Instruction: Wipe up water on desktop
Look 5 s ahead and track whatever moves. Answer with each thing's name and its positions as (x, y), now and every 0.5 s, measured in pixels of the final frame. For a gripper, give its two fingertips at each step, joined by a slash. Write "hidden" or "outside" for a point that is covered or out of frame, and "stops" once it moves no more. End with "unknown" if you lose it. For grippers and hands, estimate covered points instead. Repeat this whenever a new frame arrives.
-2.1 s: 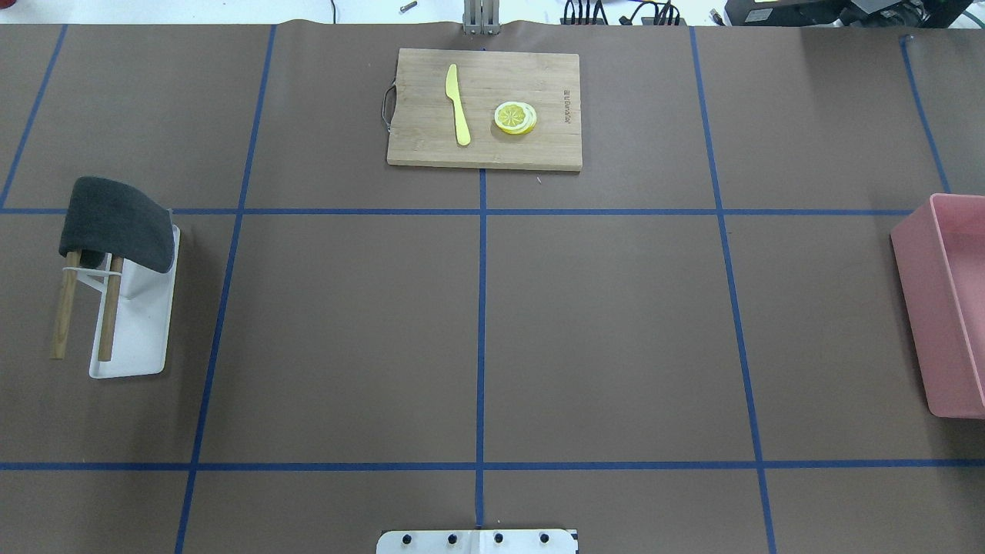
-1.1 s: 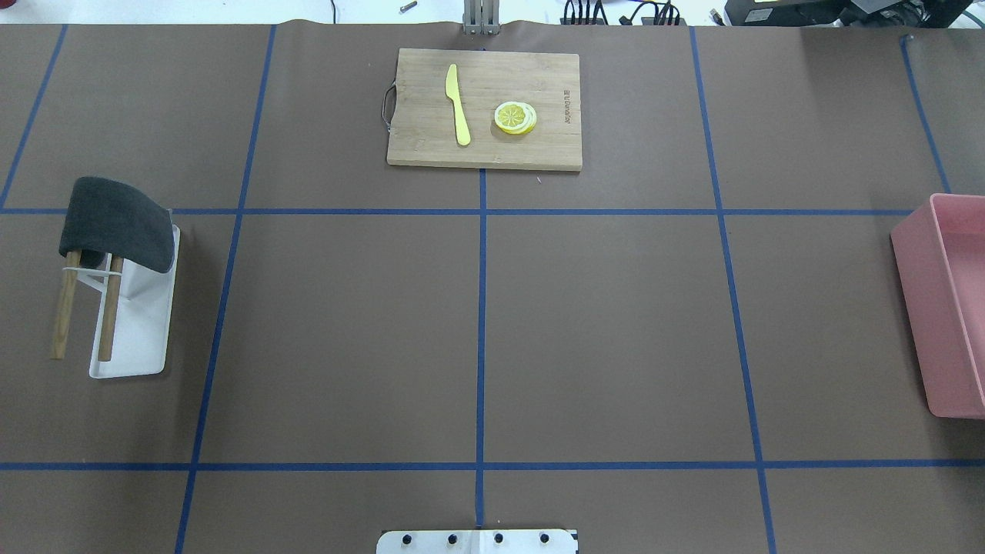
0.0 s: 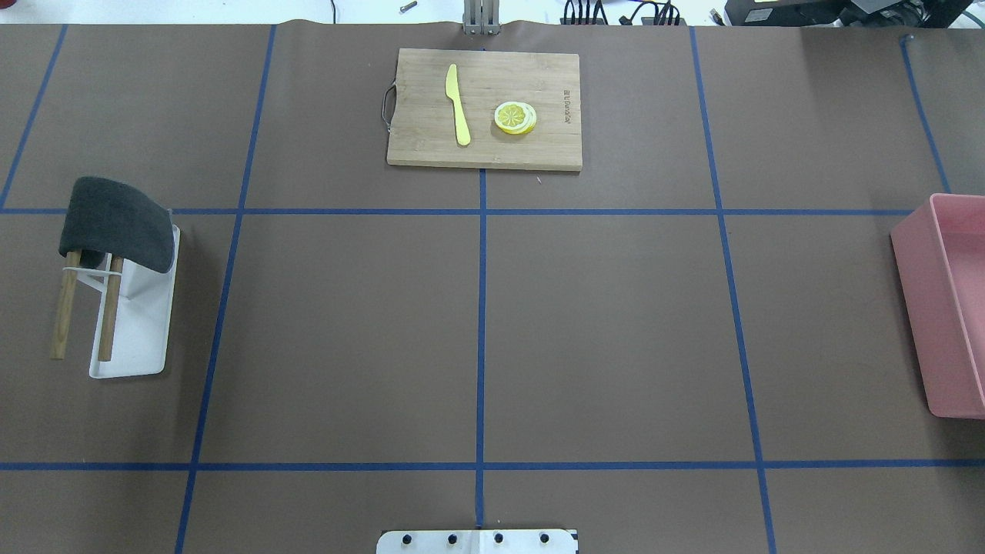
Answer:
robot's left gripper: outside outside outside outside outside outside outside/(31, 168) (27, 199)/(83, 183) (66, 207)/(110, 195) (83, 208)/(93, 205) (70, 200)/(72, 200)

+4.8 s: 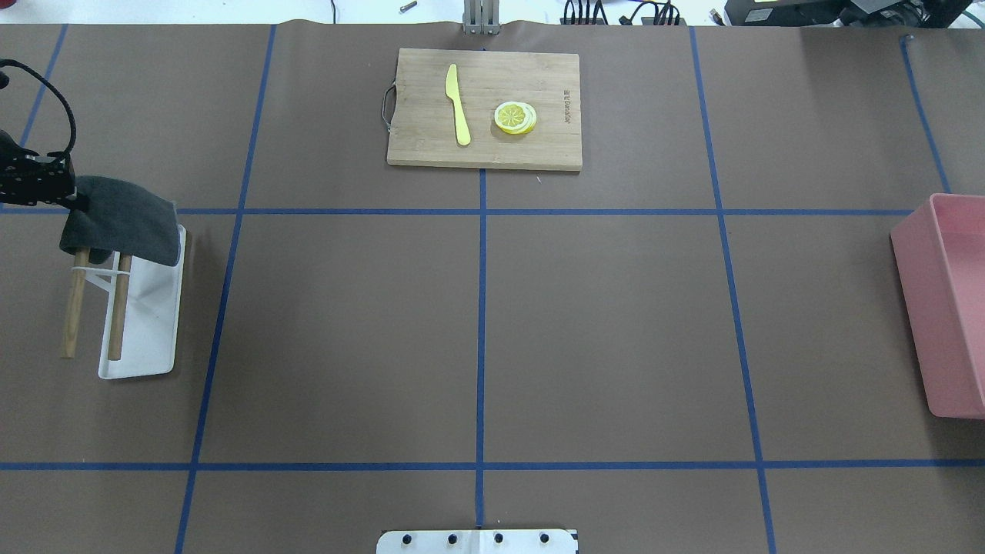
dark grey cloth: (120, 218) (80, 193) (79, 147) (187, 133) (334, 190) (438, 226) (485, 233) (515, 254) (526, 268) (528, 274) (530, 275)
robot's left gripper: (79, 204)/(81, 204) (37, 175)/(39, 174) (36, 110)/(38, 108) (169, 95)/(171, 93) (328, 149)/(329, 147) (420, 191)/(421, 189) (472, 198)/(473, 196) (502, 219)/(503, 217) (518, 238)/(519, 236) stops
robot's right gripper: outside outside outside (908, 188)/(959, 174) (779, 180)/(820, 151) (618, 228)/(657, 191) (537, 290)/(575, 244) (528, 295)/(566, 248) (528, 292)/(567, 246) (533, 278)/(552, 258) (540, 269)/(541, 268)

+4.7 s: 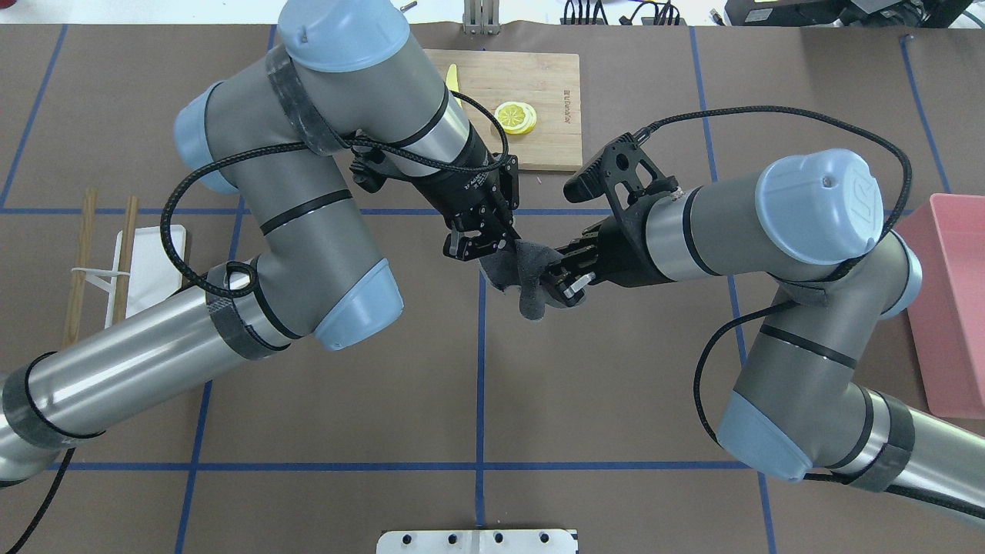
dark grey cloth: (528, 275) (532, 275) (539, 272) (589, 250) (681, 240) (756, 234) (771, 252) (736, 291) (690, 335) (642, 379) (684, 311)
robot's left gripper: (513, 243)/(514, 241) (512, 241)/(513, 239) (473, 242)/(496, 197) (389, 210)/(428, 152) (276, 170)/(330, 123) (164, 135)/(232, 107) (106, 131)/(177, 119) (85, 120)/(156, 108) (76, 116)/(148, 106) stops
robot's right gripper: (535, 275)/(548, 262) (540, 270)/(541, 269) (544, 266)/(545, 265) (595, 241)/(596, 240) (694, 229)/(695, 229) (777, 216)/(778, 215) (783, 246)/(784, 245) (712, 316)/(713, 315) (648, 378)/(649, 377) (625, 380)/(626, 379) (684, 293)/(685, 293)

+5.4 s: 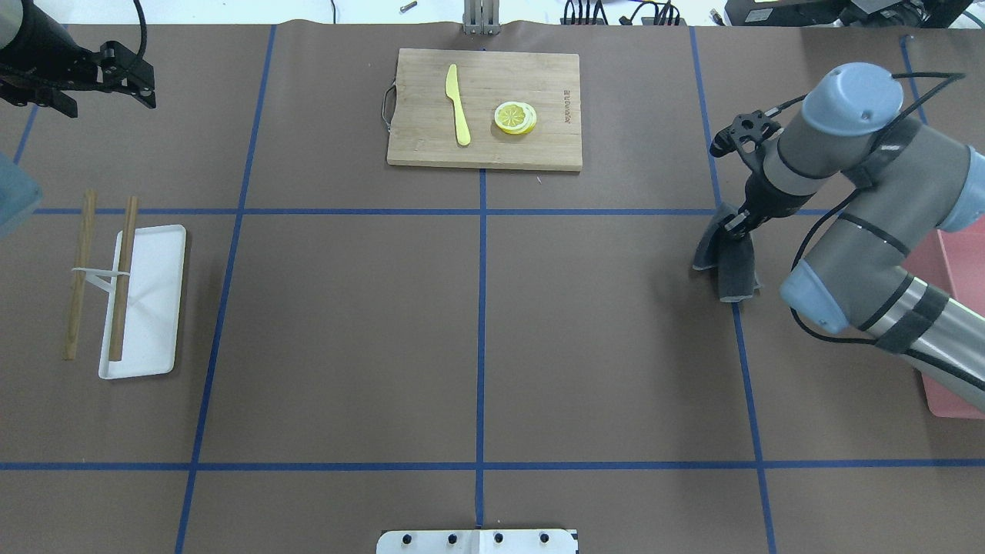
dark grey cloth: (726, 257) (726, 248) (677, 281) (642, 328) (667, 329) (692, 331) (729, 306) (785, 247) (865, 193) (960, 209) hidden
robot's left gripper: (77, 109)/(149, 100) (72, 115)/(144, 107) (59, 129)/(132, 121) (55, 132)/(127, 124) (60, 126)/(133, 117) stops
robot's right gripper: (732, 238)/(732, 237) (717, 233)/(718, 232) (651, 286)/(652, 285) (593, 371)/(594, 371) (626, 376)/(627, 375) (699, 325)/(700, 325) (759, 284)/(760, 283) (793, 234)/(794, 234) (898, 171)/(899, 170) outside outside

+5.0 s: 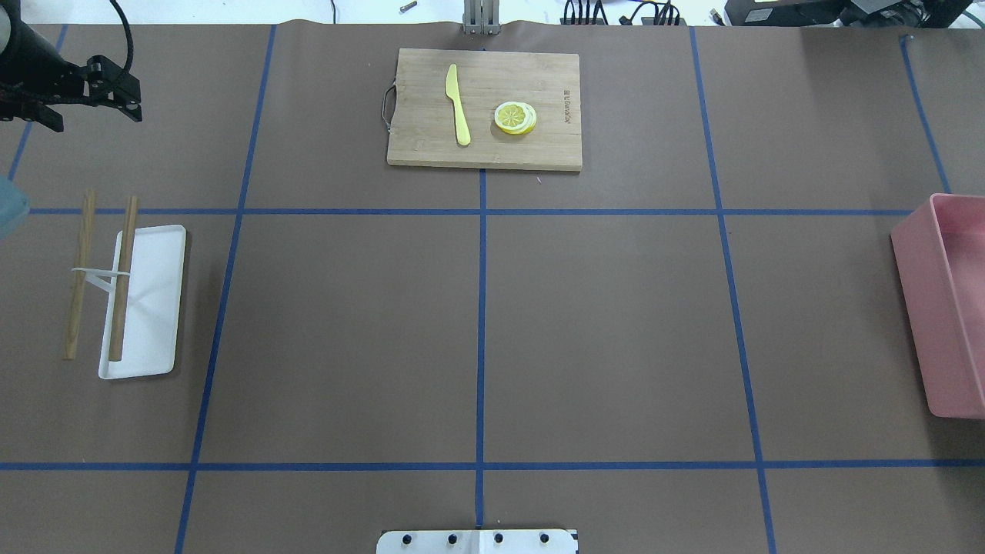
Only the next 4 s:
robot's left gripper: (63, 123)/(136, 114) (52, 130)/(125, 122) outside/(4, 144) outside outside outside outside stops

